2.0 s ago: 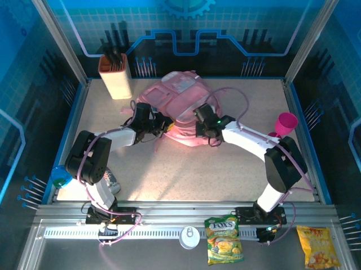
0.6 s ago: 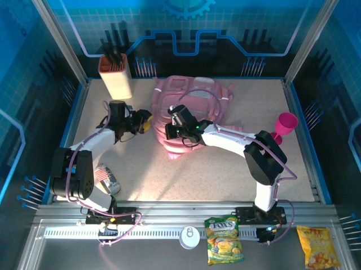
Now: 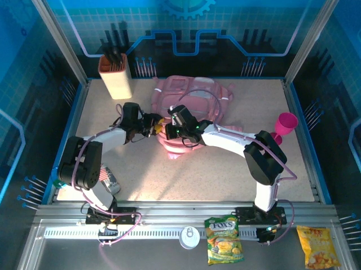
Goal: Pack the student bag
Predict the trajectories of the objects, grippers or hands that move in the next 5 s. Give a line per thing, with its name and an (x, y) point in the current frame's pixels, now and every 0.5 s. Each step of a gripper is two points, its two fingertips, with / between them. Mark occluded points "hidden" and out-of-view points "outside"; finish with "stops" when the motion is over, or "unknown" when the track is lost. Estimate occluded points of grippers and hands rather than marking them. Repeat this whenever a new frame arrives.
pink backpack: (190, 113) (189, 112) (188, 112) (185, 112) stops
robot's left gripper: (162, 126)/(163, 120) (162, 122)/(163, 121) (161, 121)/(161, 121) (157, 122)/(157, 122) stops
robot's right gripper: (167, 130)/(168, 130) (181, 134)/(182, 134) (198, 133)/(198, 132) (209, 123)/(210, 122) (212, 108)/(212, 108) (207, 105)/(215, 106) (191, 107)/(203, 109) (187, 107)/(200, 108) (192, 128)/(204, 128) (198, 123)/(205, 121) (200, 124)/(201, 123)

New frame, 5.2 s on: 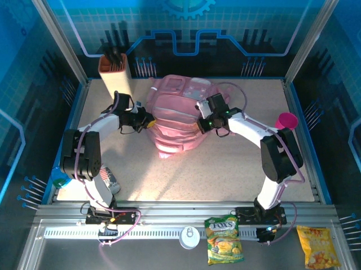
pink backpack: (183, 112) (184, 112) (184, 111) (184, 111) (184, 111) (184, 111) (186, 113) (186, 114) (191, 115) (195, 115) (197, 116)
robot's left gripper: (156, 122)/(156, 121) (156, 120)/(156, 120) (149, 123)/(154, 117) (171, 124)/(180, 123) (182, 129)/(189, 130) (184, 131)/(184, 132) (191, 130)/(191, 130) (188, 131)/(188, 131) (171, 127)/(171, 127) (183, 127)/(183, 127) (192, 132)/(192, 132)
robot's right gripper: (199, 125)/(200, 125) (186, 130)/(187, 130) (184, 133)/(193, 129) (197, 119)/(206, 122) (200, 117)/(208, 123) (201, 118)/(208, 124) (197, 118)/(201, 124) (199, 122)/(200, 123) (210, 119)/(210, 120) (210, 119)/(214, 127) (205, 120)/(209, 128)

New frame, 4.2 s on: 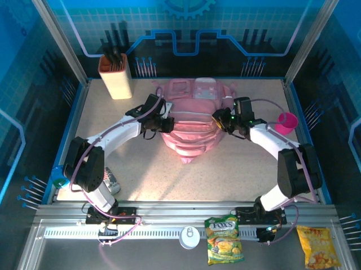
silver can with red stripes: (107, 179) (107, 179) (107, 179) (107, 179) (107, 179) (107, 179) (107, 179) (108, 179) (119, 171) (136, 157) (152, 145)
robot's left gripper: (172, 127)/(172, 127) (190, 130)/(190, 130) (191, 132)/(191, 132) (176, 127)/(176, 127) (172, 117)/(173, 117) (144, 129)/(157, 127) (109, 163)/(127, 154) (99, 181)/(115, 167) (110, 177)/(119, 168) (120, 163)/(129, 155) (150, 144)/(157, 137)
robot's right gripper: (213, 117)/(216, 122) (207, 121)/(211, 129) (205, 121)/(208, 127) (207, 123)/(209, 125) (207, 120)/(209, 123) (206, 113)/(217, 123) (204, 114)/(218, 123) (201, 111)/(217, 120) (201, 112)/(217, 120) (200, 113)/(216, 122) (175, 126)/(189, 129)

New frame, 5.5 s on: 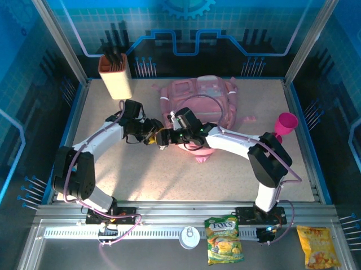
pink backpack: (198, 114) (198, 114) (198, 114) (198, 114) (198, 114) (193, 118) (189, 120) stops
silver can with red stripes: (160, 137) (161, 136) (190, 117) (212, 111) (216, 116) (211, 118) (217, 110) (227, 110) (230, 112) (231, 114) (232, 116)
robot's left gripper: (156, 138)/(163, 130) (155, 138)/(163, 127) (150, 123)/(162, 113) (172, 113)/(179, 108) (175, 111)/(181, 108) (173, 116)/(173, 115) (159, 120)/(170, 118) (182, 126)/(194, 135) (184, 125)/(194, 137) (186, 122)/(193, 129) (188, 123)/(192, 126)
robot's right gripper: (158, 140)/(170, 138) (160, 140)/(165, 139) (189, 121)/(195, 121) (213, 119)/(219, 120) (214, 121)/(220, 123) (209, 124)/(215, 126) (212, 116)/(217, 118) (226, 115)/(231, 118) (227, 119)/(232, 122) stops

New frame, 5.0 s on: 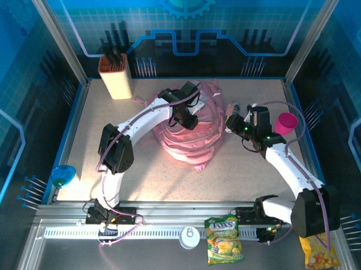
silver can with red stripes: (232, 116) (221, 116) (210, 116) (205, 115) (204, 116) (201, 114) (198, 111) (195, 107) hidden hidden hidden
robot's left gripper: (188, 123)/(192, 126) (192, 119)/(193, 119) (196, 109)/(196, 109) (194, 107)/(195, 107) (194, 107)/(195, 107) (194, 107)/(195, 107) (193, 106)/(194, 106) (191, 105)/(192, 105) (184, 110)/(193, 111) (159, 119)/(168, 115) (165, 120)/(170, 117)
robot's right gripper: (229, 121)/(233, 124) (225, 124)/(230, 127) (205, 124)/(209, 127) (200, 114)/(208, 122) (207, 123)/(214, 128) (195, 119)/(199, 121) (196, 117)/(199, 120) (191, 112)/(193, 114) (213, 116)/(221, 123) (211, 116)/(226, 125) (204, 119)/(220, 127)

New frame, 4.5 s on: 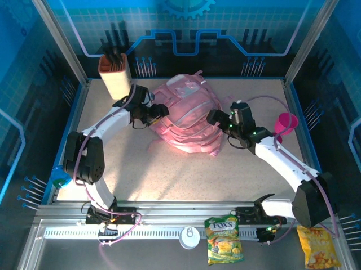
robot's left gripper: (160, 119)/(168, 115) (165, 120)/(170, 117) (171, 117)/(172, 117) (177, 120)/(177, 120) (178, 120)/(178, 120) (178, 120)/(179, 120) (179, 120)/(179, 120) (178, 121)/(179, 119) (163, 127)/(167, 121) (166, 131)/(169, 125) (169, 127)/(170, 126)
robot's right gripper: (211, 116)/(226, 125) (204, 119)/(220, 127) (196, 122)/(212, 127) (180, 132)/(190, 134) (178, 131)/(186, 134) (180, 132)/(184, 133) (193, 136)/(194, 136) (205, 131)/(205, 131) (190, 133)/(190, 133) (177, 134)/(177, 134) (177, 134)/(180, 133)

